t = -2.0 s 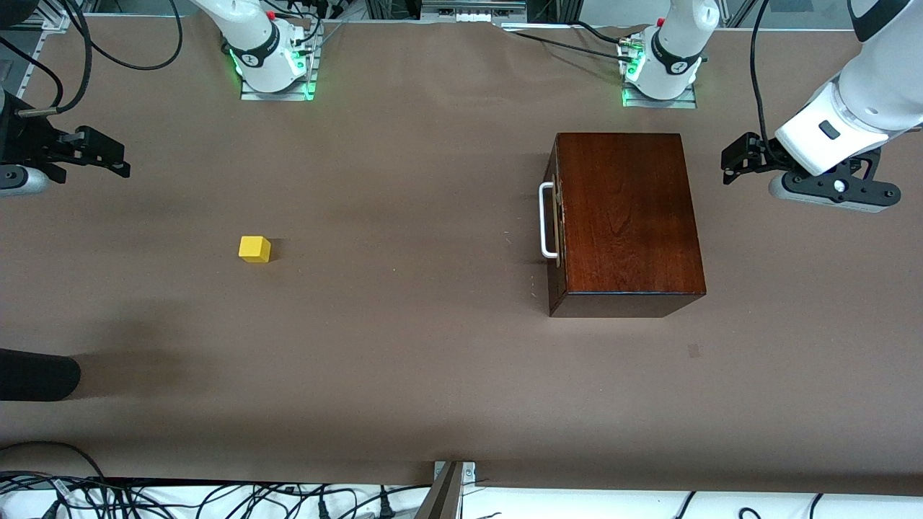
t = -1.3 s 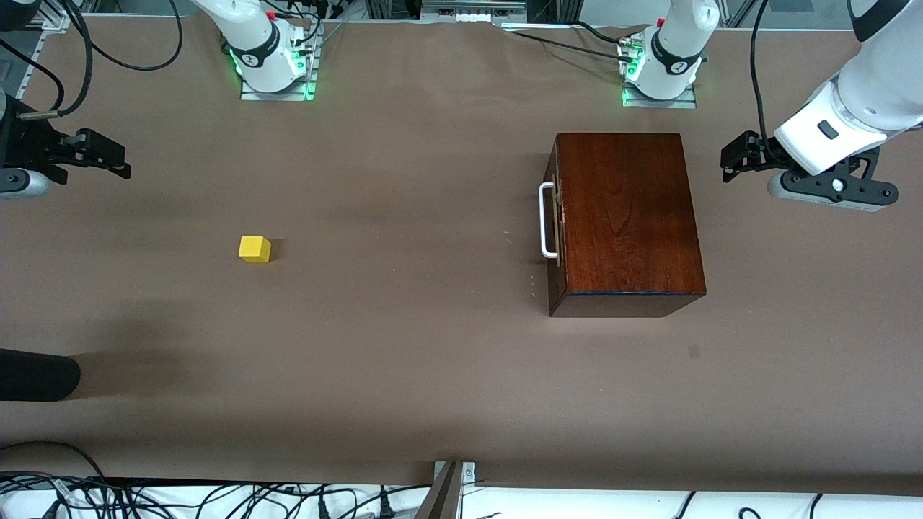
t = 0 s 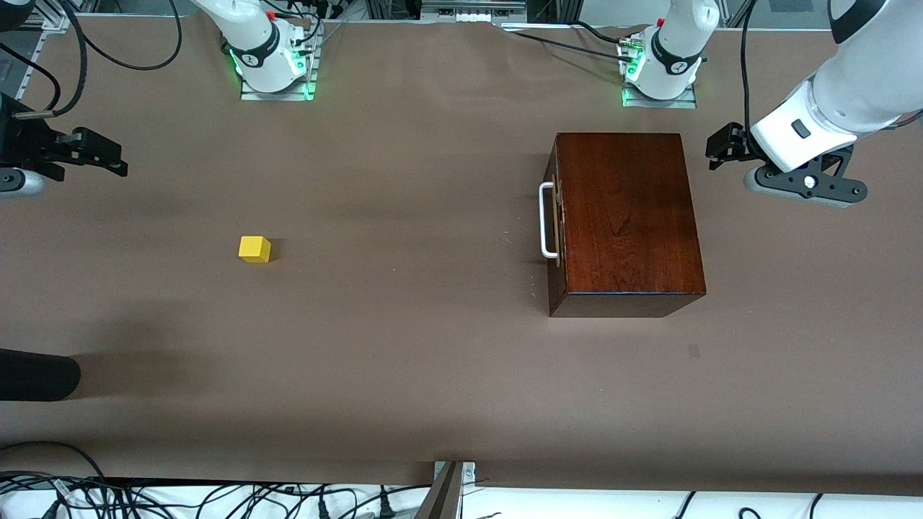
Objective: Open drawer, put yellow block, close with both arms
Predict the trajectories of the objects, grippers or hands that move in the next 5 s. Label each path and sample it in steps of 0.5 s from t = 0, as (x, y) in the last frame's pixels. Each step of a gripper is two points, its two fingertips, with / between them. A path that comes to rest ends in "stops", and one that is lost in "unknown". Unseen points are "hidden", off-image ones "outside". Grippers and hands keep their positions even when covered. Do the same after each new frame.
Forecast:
wooden drawer with white handle: (617, 222) (617, 222) (617, 222) (617, 222) (617, 222) (617, 222) (617, 222) (612, 222) (599, 222) (582, 222) (578, 222)
robot's left gripper: (714, 162)/(773, 173) (673, 173)/(729, 184) (538, 195)/(586, 197) (505, 198)/(548, 201) (500, 205)/(541, 209) (505, 214)/(545, 214) (507, 222)/(546, 223) (504, 222)/(541, 223) (488, 225)/(526, 226) (468, 228)/(507, 227) (466, 227)/(504, 226)
robot's right gripper: (65, 175)/(123, 171) (60, 174)/(117, 171) (60, 174)/(117, 171) (56, 179)/(115, 176) (56, 187)/(115, 183) (62, 196)/(120, 193) (52, 201)/(112, 198) (90, 220)/(144, 215) (142, 243)/(189, 238) (179, 251)/(221, 248) (201, 253)/(240, 251)

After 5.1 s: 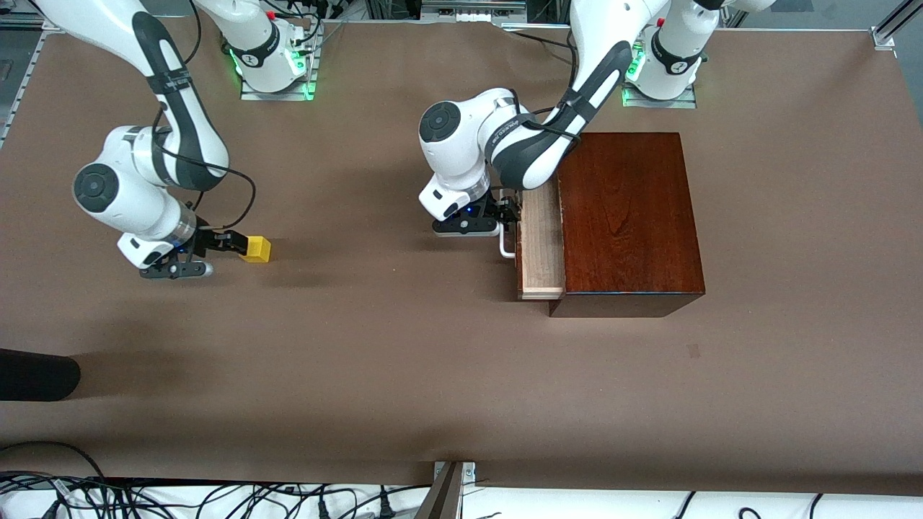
yellow block: (255, 249) (255, 249) (255, 249) (255, 249) (257, 250) (262, 249) (311, 232) (385, 197) (482, 173) (532, 165) (530, 173)
robot's left gripper: (466, 227)/(504, 226) (453, 224)/(492, 224) (451, 214)/(491, 212) (486, 186)/(535, 182) (602, 207)/(661, 211) (682, 175)/(747, 185) (707, 180)/(767, 189) (717, 181)/(776, 190) stops
robot's right gripper: (205, 253)/(243, 252) (228, 254)/(266, 253) (233, 252)/(270, 252) (237, 251)/(271, 251) (245, 252)/(267, 251) (247, 254)/(270, 249) (297, 239)/(320, 226) (383, 199)/(401, 179) (496, 175)/(506, 154) (533, 170)/(538, 149) (532, 186)/(533, 165)

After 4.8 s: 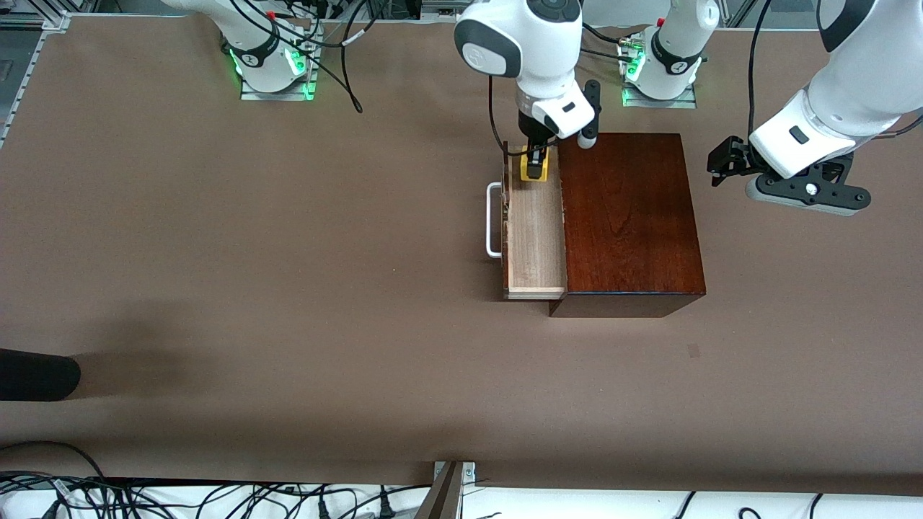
yellow block: (534, 167) (527, 180) (526, 186) (525, 192) stops
robot's left gripper: (717, 179)/(776, 190) (717, 179)/(776, 189) (716, 179)/(775, 189) (716, 179)/(775, 189) (716, 179)/(775, 189) (712, 176)/(771, 187) (685, 159)/(742, 176) (611, 142)/(648, 181) (520, 174)/(543, 219) (457, 186)/(467, 228) (446, 185)/(445, 225)
robot's right gripper: (534, 178)/(537, 157) (529, 191)/(529, 169) (526, 204)/(524, 183) (526, 209)/(524, 188) (525, 217)/(523, 181) (501, 211)/(506, 171) (376, 229)/(406, 183) (258, 241)/(309, 198) (141, 239)/(200, 202) (114, 186)/(174, 160) (119, 190)/(177, 171)

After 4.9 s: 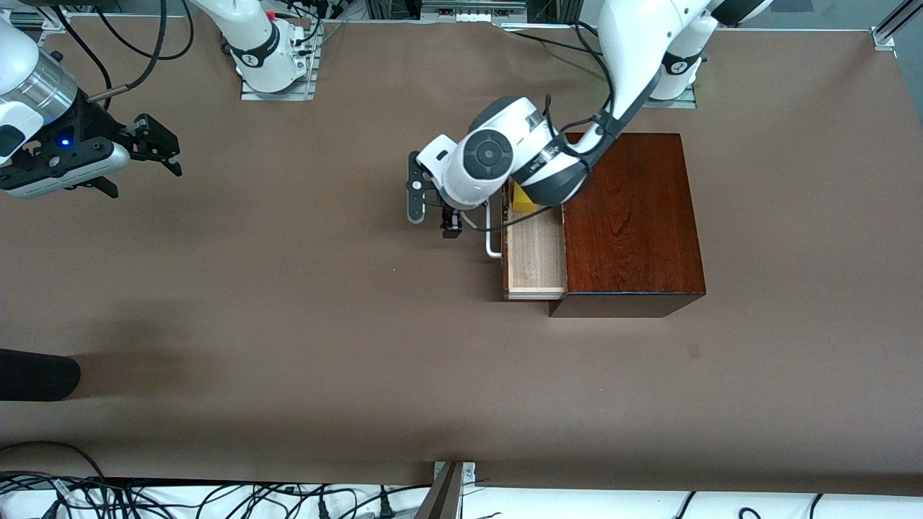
wooden drawer with white handle: (564, 222) (564, 222) (576, 222) (599, 222) (610, 222) stops
robot's left gripper: (446, 186)/(446, 226) (477, 203)/(473, 240) (496, 198)/(494, 236) (519, 199)/(519, 237) (532, 203)/(532, 242) (538, 204)/(538, 243) (517, 195)/(520, 235) (505, 181)/(527, 222) (614, 196)/(652, 235) (683, 218)/(733, 251) (731, 199)/(789, 204)
robot's right gripper: (118, 192)/(176, 172) (113, 185)/(171, 168) (110, 183)/(167, 169) (112, 171)/(169, 160) (109, 164)/(166, 157) (105, 159)/(161, 153) stops

